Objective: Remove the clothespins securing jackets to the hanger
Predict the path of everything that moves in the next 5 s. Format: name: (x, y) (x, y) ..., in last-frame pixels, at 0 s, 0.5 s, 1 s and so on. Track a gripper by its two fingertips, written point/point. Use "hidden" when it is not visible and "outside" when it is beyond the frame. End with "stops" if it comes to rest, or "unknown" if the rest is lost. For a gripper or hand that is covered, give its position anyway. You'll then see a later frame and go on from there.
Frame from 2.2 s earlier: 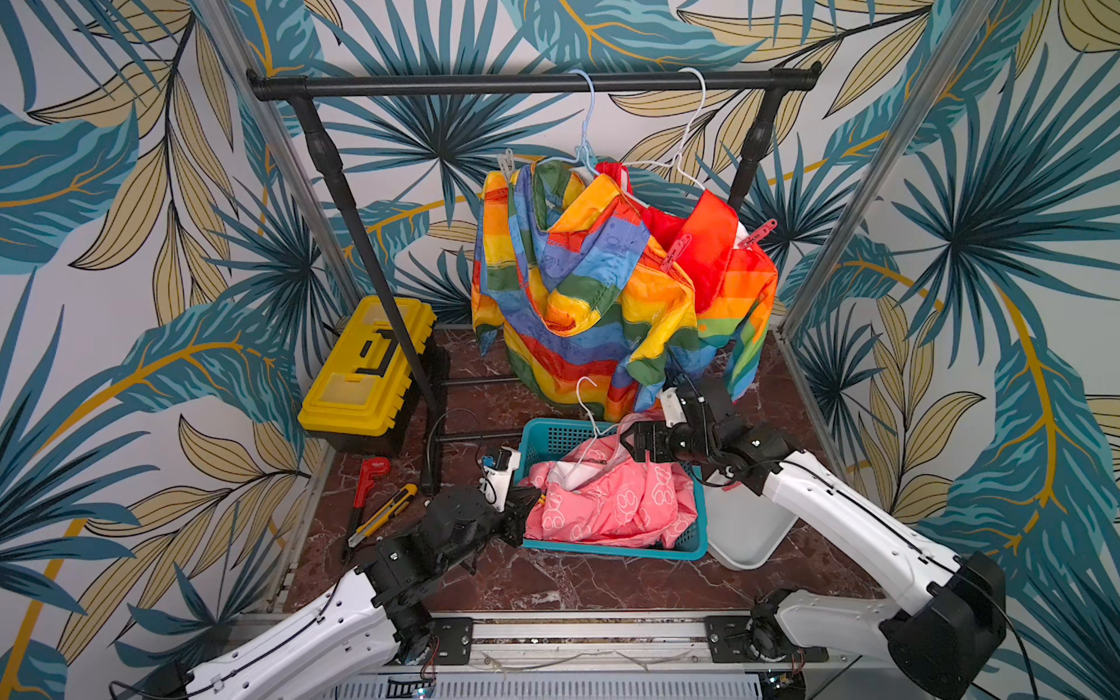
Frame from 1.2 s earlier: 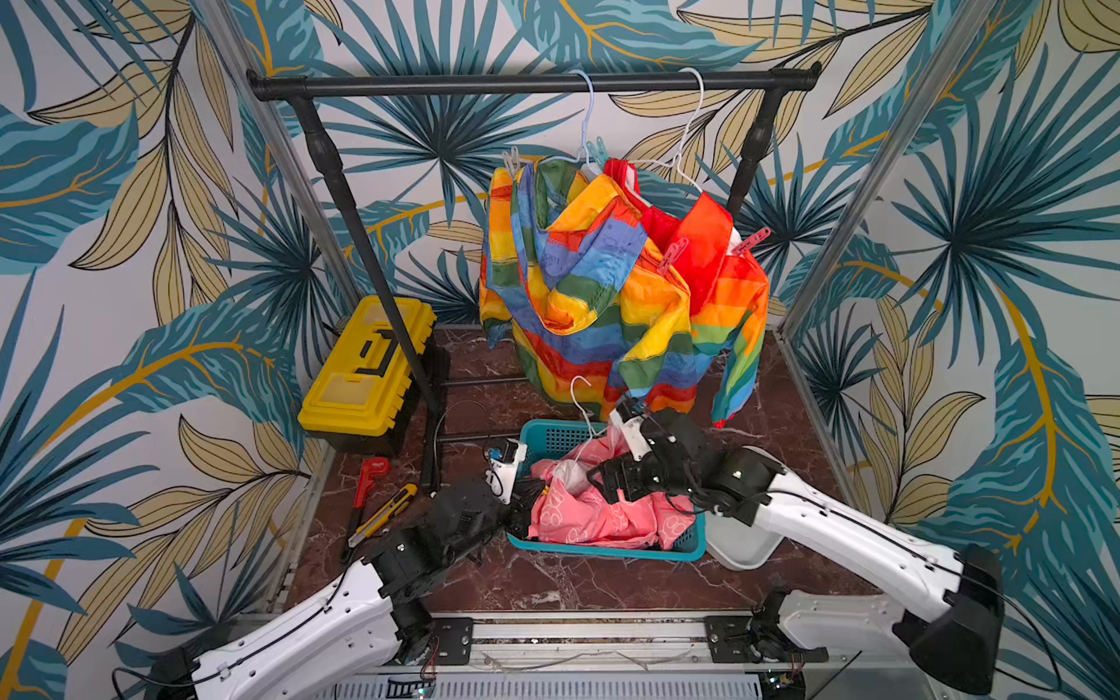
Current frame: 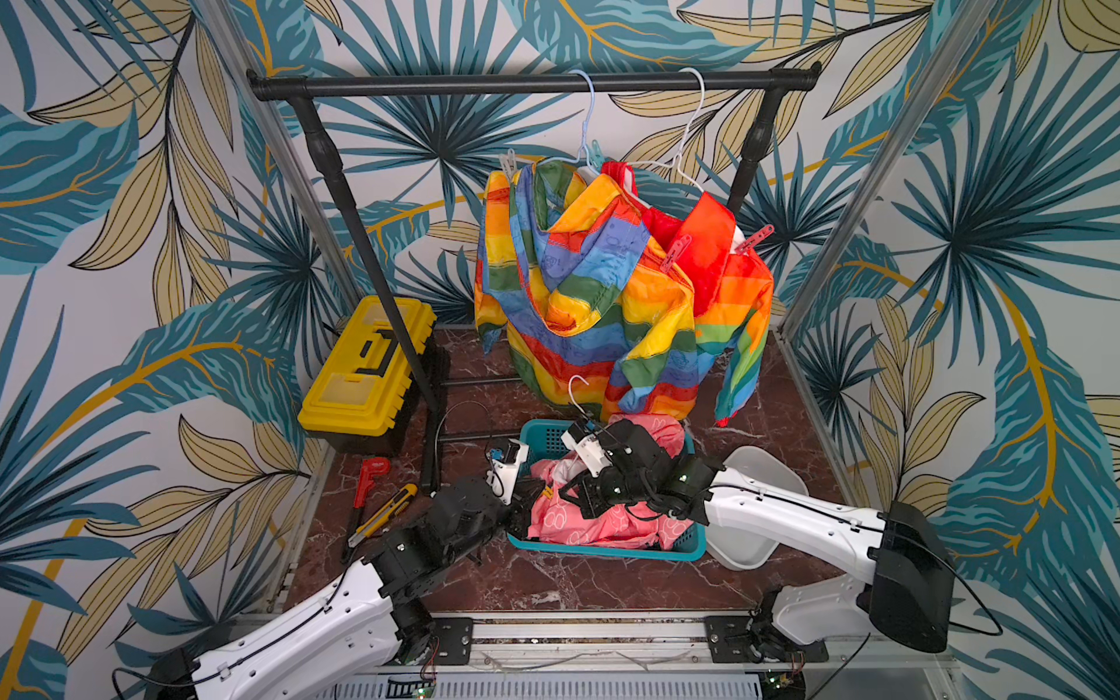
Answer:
yellow clothespin: (544, 494) (539, 490) (559, 474) (578, 462) (586, 460) (627, 452) (683, 441) (726, 449) (730, 495) hidden hidden
robot's left gripper: (541, 481)/(544, 482) (529, 477)/(531, 478) (551, 459)/(553, 460) (568, 447)/(569, 448) (579, 454)/(580, 455) (583, 453)/(584, 454) (549, 431)/(580, 451) (551, 444)/(583, 462) (547, 443)/(579, 461) (521, 444)/(558, 456) (513, 449)/(551, 460)
robot's right gripper: (562, 493)/(563, 493) (572, 492)/(572, 492) (578, 487)/(590, 481) (586, 483)/(608, 463) (579, 474)/(600, 453) (579, 470)/(583, 466) (609, 455)/(612, 452) (736, 464)/(740, 467) (730, 466)/(751, 487) (609, 436)/(642, 427) (556, 416)/(587, 403)

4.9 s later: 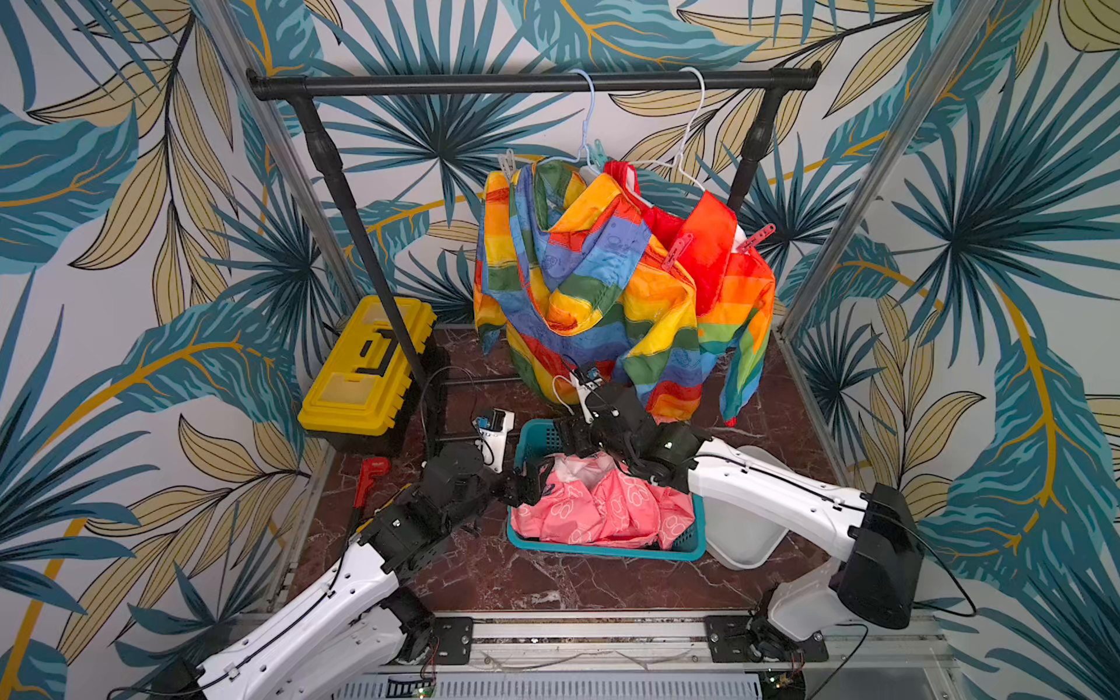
white wire hanger: (588, 444) (592, 442) (604, 439) (612, 436) (615, 437) (626, 437) (641, 436) (633, 438) (628, 440) stops
robot's left gripper: (513, 448)/(552, 459) (514, 450)/(552, 460) (527, 461)/(561, 474) (561, 474)/(561, 475) (542, 464)/(546, 466) (536, 465)/(537, 465) (538, 473)/(538, 473) (513, 453)/(550, 468) (553, 452)/(573, 471) (589, 458)/(593, 463) (592, 464)/(593, 464)
robot's right gripper: (558, 422)/(592, 407) (561, 418)/(577, 411) (596, 406)/(597, 405) (615, 397)/(616, 396) (623, 400)/(624, 400) (643, 399)/(644, 399) (673, 389)/(674, 389) (659, 390)/(660, 390) (652, 393)/(653, 393) stops

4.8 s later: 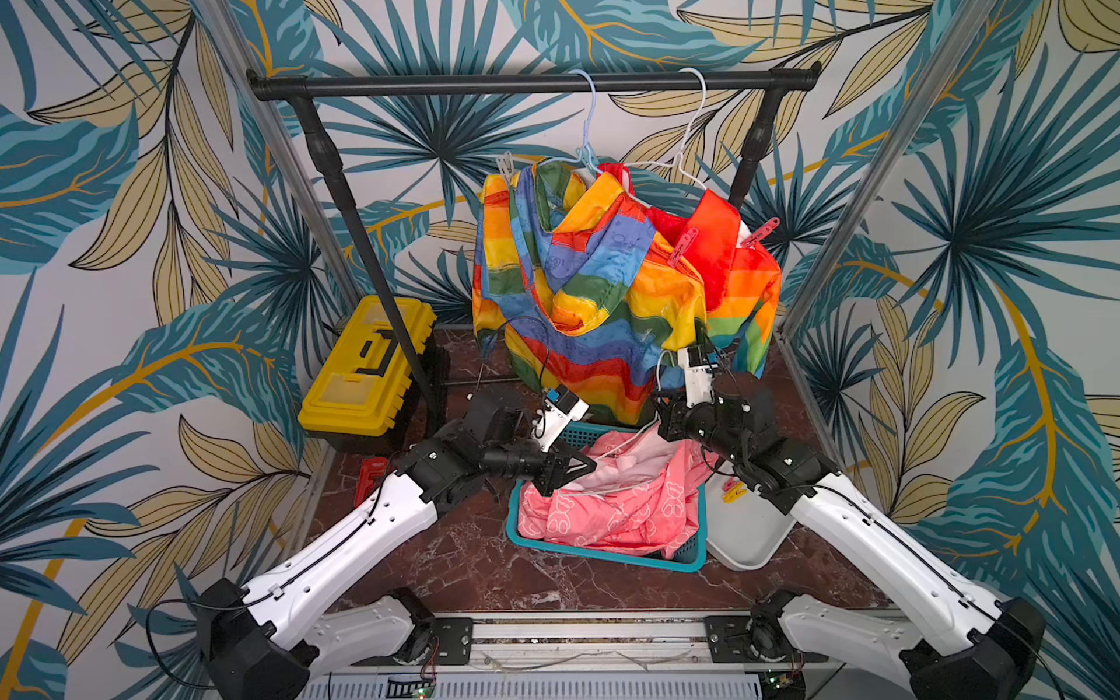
pink jacket: (619, 492) (619, 493) (618, 494) (615, 494) (611, 496) (609, 497) (609, 497) (605, 498) (599, 499) (592, 500) (591, 491)
white wire hanger: (627, 441) (620, 446) (596, 456) (547, 430) (440, 346) (423, 221) (411, 178) (405, 186) (411, 196) (416, 206) (410, 209)
robot's left gripper: (593, 464)/(594, 465) (576, 469)/(576, 469) (532, 485)/(532, 485) (500, 480)/(500, 480) (363, 439)/(363, 439) (392, 308)/(392, 308) (398, 246)/(398, 246) (385, 294)/(415, 292) (356, 311)/(427, 308) (363, 334)/(431, 334) (386, 369)/(449, 374)
robot's right gripper: (653, 395)/(654, 395) (645, 396)/(683, 392) (694, 383)/(730, 392) (687, 389)/(720, 399) (658, 425)/(687, 431) (635, 439)/(669, 439) (635, 441)/(669, 439) (633, 448)/(666, 447) (624, 474)/(653, 474) (589, 474)/(618, 480) (611, 433)/(649, 432)

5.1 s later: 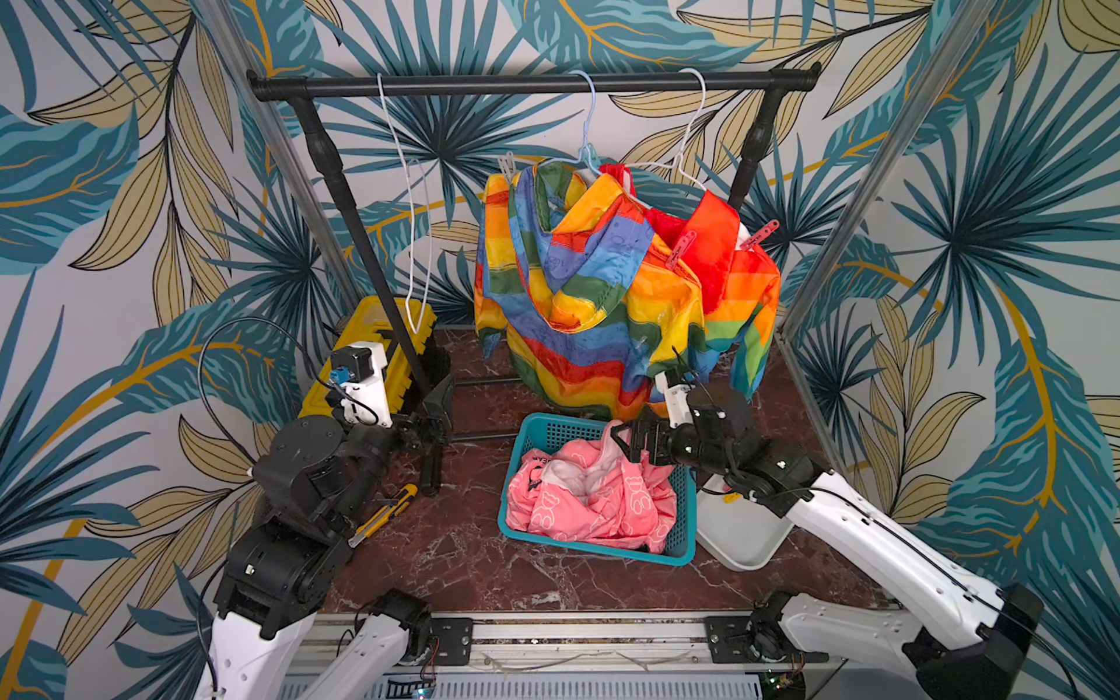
rainbow striped jacket: (588, 292) (588, 292) (588, 292) (588, 292) (588, 291) (592, 292) (597, 286) (616, 282) (644, 296) (668, 320) (667, 333)
light blue hanger: (588, 175) (588, 175) (588, 175) (588, 175) (588, 175) (587, 169) (589, 151) (622, 138) (662, 147) (686, 168) (664, 176)
pink clothespin: (681, 247) (681, 247) (681, 247) (676, 250) (672, 253) (680, 243) (695, 221) (729, 210) (779, 229) (830, 265) (820, 274)
grey clothespin: (506, 168) (506, 168) (506, 168) (509, 164) (511, 163) (510, 167) (511, 155) (542, 138) (569, 144) (572, 163) (542, 179)
robot's left gripper: (389, 372)/(451, 377) (442, 399)/(492, 414) (476, 431)/(516, 440) (482, 432)/(521, 441) (484, 431)/(523, 439) (495, 431)/(533, 439) (499, 431)/(537, 440) (497, 431)/(536, 439) (471, 406)/(515, 400) (449, 364)/(491, 347) (484, 340)/(524, 329)
robot's right gripper: (614, 432)/(653, 429) (675, 371)/(724, 359) (671, 308)/(705, 300) (660, 293)/(681, 286) (659, 287)/(661, 287) (662, 282)/(663, 282) (678, 251)/(679, 251) (699, 234)/(700, 234) (760, 266)/(760, 266) (789, 301)/(790, 301) (773, 309)/(774, 308)

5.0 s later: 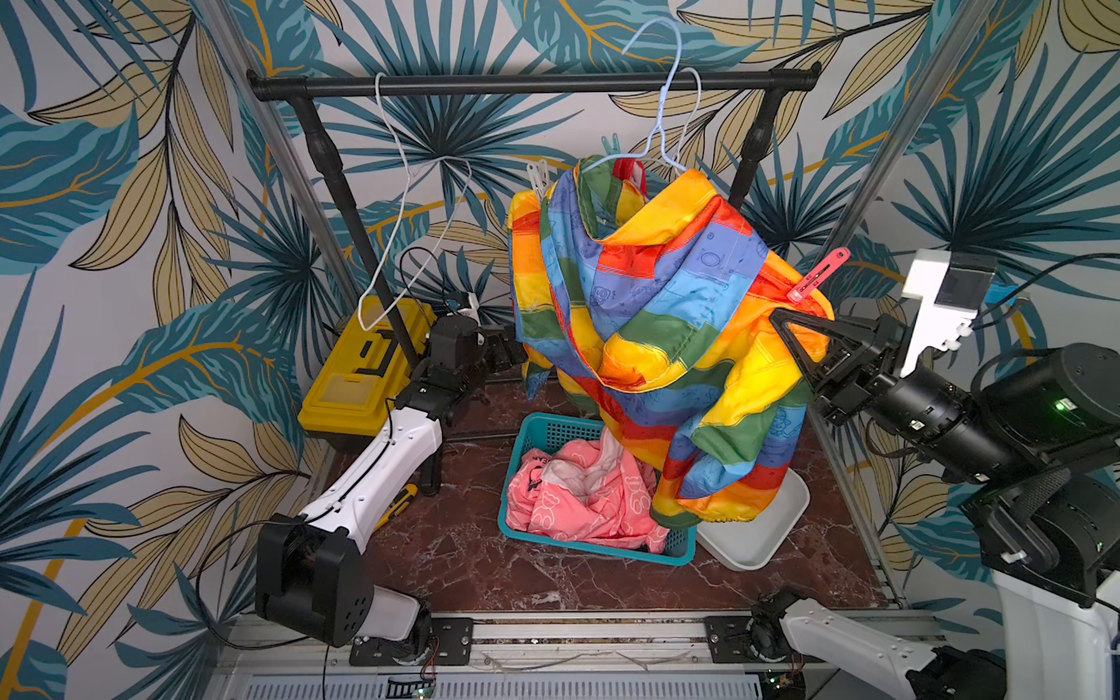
rainbow striped jacket: (667, 334) (608, 312) (633, 306) (644, 324) (654, 342) (619, 353) (600, 377) (595, 406) (611, 435) (613, 454) (613, 458)
light blue hanger: (661, 177) (596, 154) (657, 128) (662, 147) (666, 167) (609, 181) (579, 239) (577, 304) (607, 358) (615, 386) (614, 392)
pink clothespin: (819, 275) (751, 237) (840, 241) (843, 259) (843, 277) (776, 271) (721, 305) (697, 357) (705, 411) (700, 431) (697, 432)
grey clothespin: (539, 180) (471, 173) (495, 120) (506, 146) (517, 174) (472, 203) (464, 255) (483, 308) (527, 347) (548, 374) (549, 379)
red-hooded rainbow and white jacket: (672, 280) (672, 280) hidden hidden (661, 280) (659, 280) (656, 278) (648, 276) (665, 283) stops
robot's left gripper: (484, 340)/(524, 329) (498, 344)/(539, 348) (473, 371)/(515, 378) (419, 391)/(469, 388) (418, 359)/(461, 342) (473, 356)/(512, 352) (510, 392)/(546, 393) (529, 430)/(566, 432) (532, 452)/(570, 456) (519, 464)/(557, 470) (508, 420)/(550, 432)
robot's right gripper: (774, 309)/(774, 308) (717, 277)/(718, 276) (784, 280)/(784, 279) (773, 293)/(773, 292) (789, 316)/(790, 315) (747, 313)/(747, 312) (669, 328)/(670, 327) (677, 389)/(678, 388) (687, 438)/(687, 437) (684, 456)/(685, 456) (680, 457)/(680, 456)

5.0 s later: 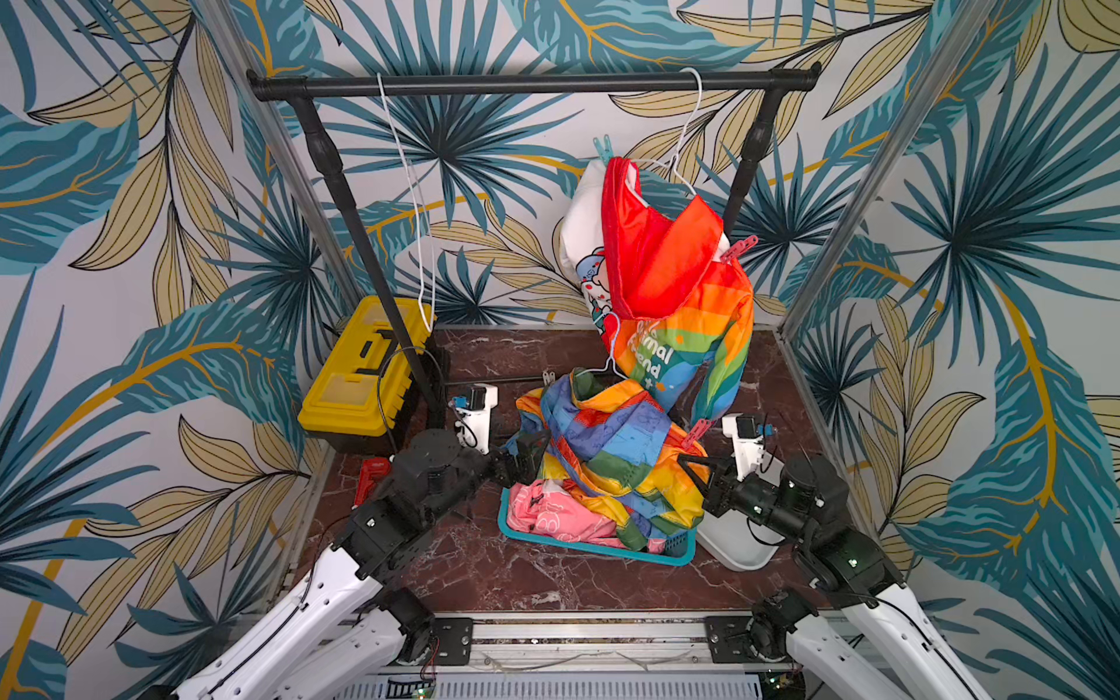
rainbow striped jacket: (613, 459) (607, 460) (607, 460) (607, 459) (607, 459) (606, 465) (601, 465) (597, 465) (590, 469) stops
light blue hanger: (614, 392) (614, 395) (614, 395) (613, 394) (613, 394) (595, 406) (586, 408) (581, 413) (572, 432) (572, 440) (572, 441)
pink clothespin: (697, 432) (695, 432) (693, 432) (692, 431) (693, 430) (682, 437) (674, 434) (673, 434) (666, 431) (667, 429) hidden
grey clothespin: (549, 380) hidden hidden hidden hidden hidden (504, 392) (502, 403) (498, 431) (501, 441) (501, 441)
robot's left gripper: (508, 420)/(550, 432) (581, 356)/(606, 362) (599, 341)/(616, 346) (614, 348)/(614, 348) (604, 342)/(605, 343) (590, 364)/(591, 364) (580, 360)/(581, 360) (579, 381)/(580, 381) (580, 404)/(582, 404) (580, 414)/(581, 414) (596, 429)/(597, 429)
robot's right gripper: (680, 457)/(680, 456) (678, 459)/(678, 459) (678, 459)/(678, 459) (677, 460)/(678, 459) (673, 463)/(696, 454) (690, 450)/(714, 451) (685, 476)/(693, 478) (657, 468)/(665, 472) (637, 451)/(654, 462) (666, 440)/(691, 455) (680, 438)/(699, 456)

